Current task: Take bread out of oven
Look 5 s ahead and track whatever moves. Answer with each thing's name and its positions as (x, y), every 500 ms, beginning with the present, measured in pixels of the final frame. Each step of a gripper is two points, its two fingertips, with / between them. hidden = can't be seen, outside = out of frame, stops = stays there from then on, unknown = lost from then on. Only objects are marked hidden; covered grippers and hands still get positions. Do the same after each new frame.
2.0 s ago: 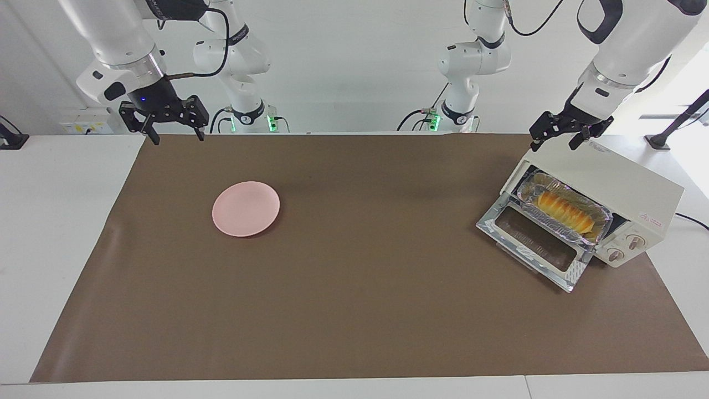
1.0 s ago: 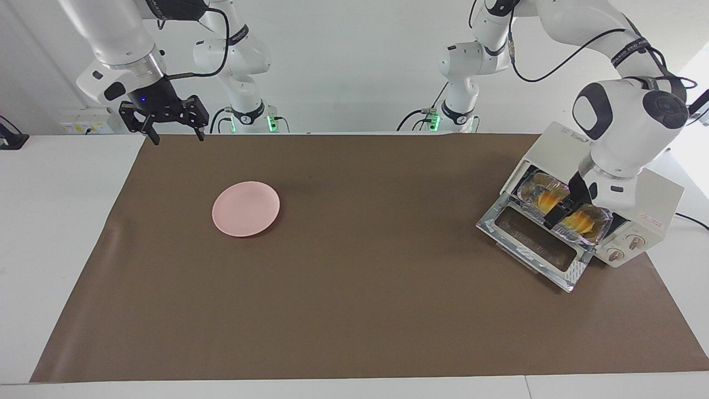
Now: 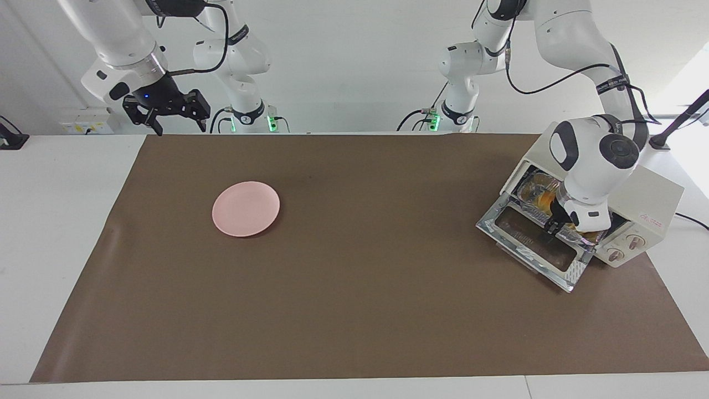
foil tray: (564, 206) (524, 224) (449, 236) (409, 236) (408, 237) (408, 237) (408, 237) (408, 237) (397, 240) (351, 253) (305, 267)
yellow bread loaf: (565, 212) (524, 233) (448, 243) (410, 244) (410, 245) (410, 245) (410, 245) (410, 245) (399, 248) (354, 261) (308, 273)
robot's left gripper: (544, 238)/(552, 225) (524, 235)/(524, 235) (411, 242)/(411, 242) (388, 244)/(390, 244) (440, 238)/(469, 230) (533, 171)/(565, 161) (530, 156)/(563, 147) (531, 149)/(564, 142) stops
robot's right gripper: (162, 132)/(202, 129) (161, 132)/(201, 129) (161, 133)/(201, 129) (165, 133)/(205, 130) (172, 149)/(212, 146) (273, 196)/(309, 195) (340, 227)/(373, 232) (363, 230)/(394, 235) (368, 240)/(392, 243) (381, 245)/(382, 245) (319, 252)/(319, 252)

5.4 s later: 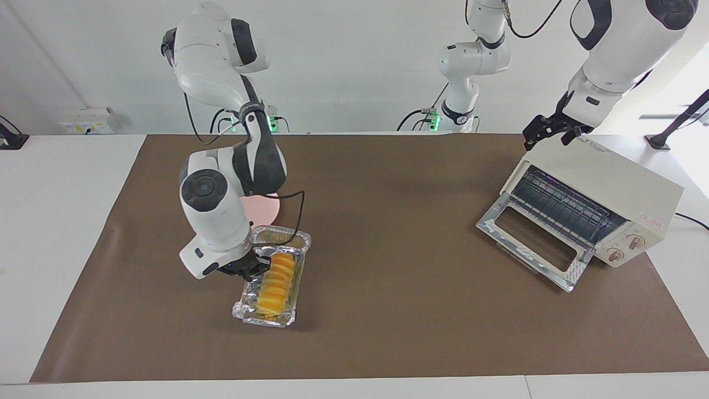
yellow bread loaf: (276, 283) (268, 294) (274, 295) (274, 295) (274, 295) (274, 295) (271, 297) (261, 277) (248, 237) (237, 207) (233, 208)
robot's right gripper: (251, 276)/(252, 276) (247, 293)/(248, 293) (239, 267)/(265, 265) (239, 277)/(274, 275) (255, 282)/(289, 280) (254, 284)/(287, 282) (265, 291)/(280, 290) (261, 267)/(265, 267) (249, 226)/(253, 226) (235, 195)/(239, 195) (233, 202)/(236, 202)

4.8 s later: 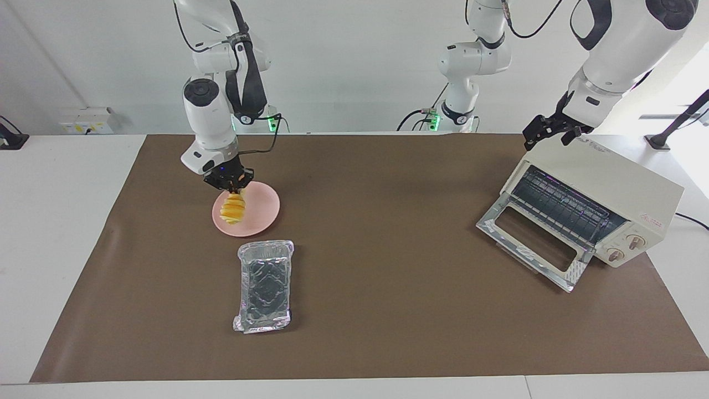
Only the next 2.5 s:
robot's right gripper: (231, 199)/(234, 199) (231, 204)/(241, 203) (211, 193)/(243, 190) (181, 166)/(218, 164) (169, 131)/(208, 129) (156, 138)/(196, 136)

